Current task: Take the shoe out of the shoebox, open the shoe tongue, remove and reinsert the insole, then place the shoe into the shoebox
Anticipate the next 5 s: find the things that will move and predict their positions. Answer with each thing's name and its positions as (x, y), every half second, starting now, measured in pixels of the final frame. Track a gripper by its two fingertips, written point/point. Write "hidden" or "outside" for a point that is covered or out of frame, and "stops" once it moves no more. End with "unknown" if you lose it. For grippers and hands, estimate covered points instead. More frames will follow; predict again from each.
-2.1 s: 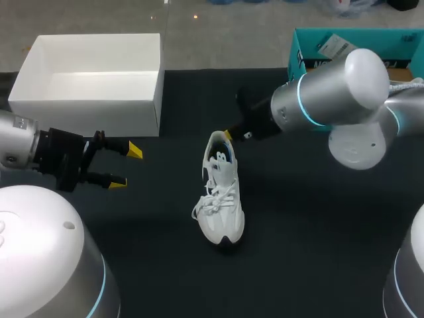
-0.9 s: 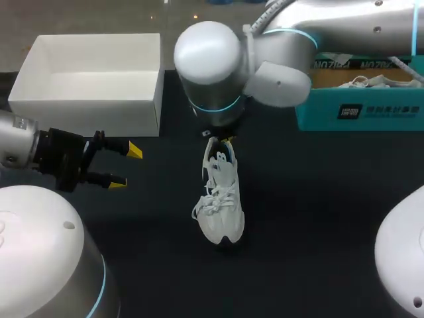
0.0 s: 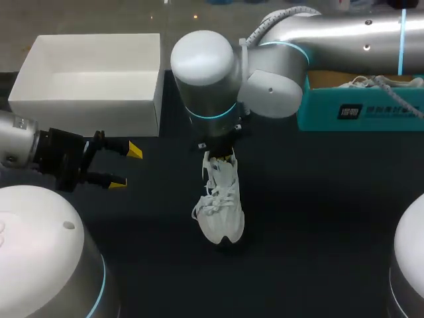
robot's right gripper: (224, 158)/(224, 158) (223, 163)/(223, 163) (225, 168)/(225, 168) (223, 177)/(223, 177) (224, 158)/(224, 158) (227, 165)/(227, 165) (221, 165)/(221, 165) (225, 155)/(225, 155) (221, 164)/(221, 164) (218, 155)/(218, 155) (220, 162)/(220, 162)

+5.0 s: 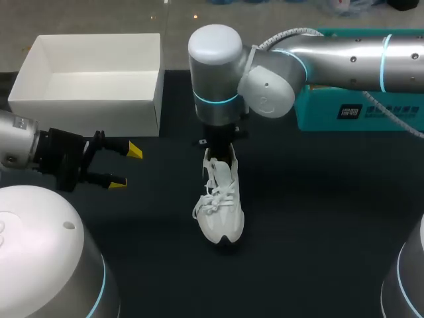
robot's right gripper: (220, 162)/(220, 162) (223, 169)/(223, 169) (221, 169)/(221, 169) (222, 163)/(222, 163) (224, 164)/(224, 164) (224, 163)/(224, 163) (221, 163)/(221, 163) (217, 166)/(227, 166) (206, 168)/(239, 169) stops

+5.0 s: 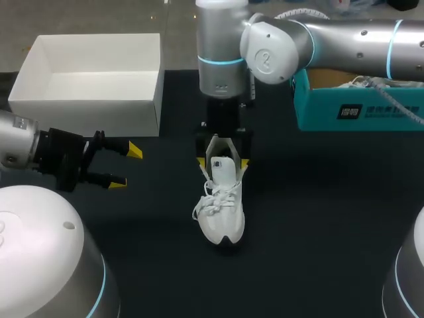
robot's right gripper: (206, 167)/(240, 168) (206, 169)/(240, 170) (205, 172)/(239, 173) (206, 174)/(240, 175) (206, 180)/(241, 182) (207, 178)/(242, 181) (214, 175)/(231, 177) (215, 177)/(215, 177) (222, 172)/(223, 172) (219, 167)/(219, 167) (222, 171)/(223, 171)

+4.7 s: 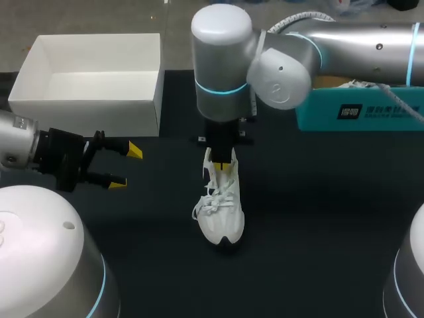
white sneaker: (222, 192) (222, 192) (222, 192) (222, 192) (222, 192) (222, 192) (222, 192) (222, 192) (222, 192) (225, 166) (231, 141)
robot's right gripper: (221, 168)/(221, 168) (217, 163)/(217, 163) (222, 167)/(222, 167) (220, 154)/(220, 154) (217, 144)/(217, 144) (220, 135)/(220, 135) (216, 132)/(221, 118) (219, 144)/(224, 118) (221, 154)/(226, 131) (225, 141)/(227, 136) (244, 88)/(245, 85)

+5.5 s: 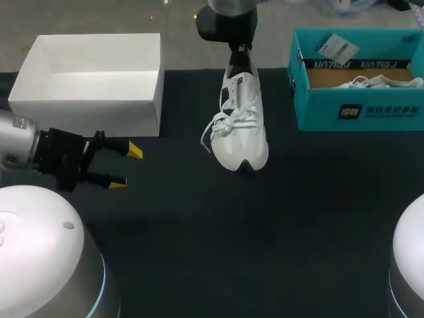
white sneaker: (240, 118) (269, 94) (298, 70) (327, 46) (353, 42) (370, 41) (378, 33) (378, 18) (370, 10) (363, 3) (367, 2)
robot's right gripper: (245, 68)/(246, 64) (245, 67)/(246, 64) (291, 21)/(292, 18) (336, 5)/(337, 2) (362, 3)/outside (368, 4)/(369, 1) outside outside outside outside outside

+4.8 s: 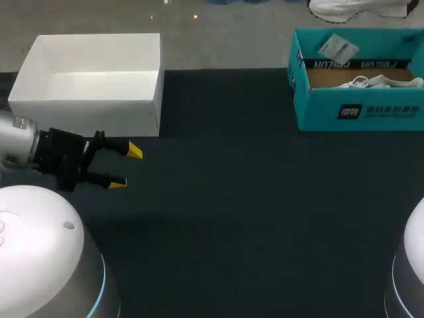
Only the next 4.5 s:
white sneaker: (363, 0) (373, 4) (370, 21) (366, 33) (364, 42) (364, 49) (365, 55) (366, 61) (365, 65) (363, 69)
robot's right gripper: outside outside (423, 18)/outside (416, 32)/(420, 32) (415, 41)/(419, 40) (415, 48)/(419, 48) (415, 54)/(418, 54) (415, 54)/(419, 54) (411, 64)/(415, 64) (411, 71)/(414, 71)

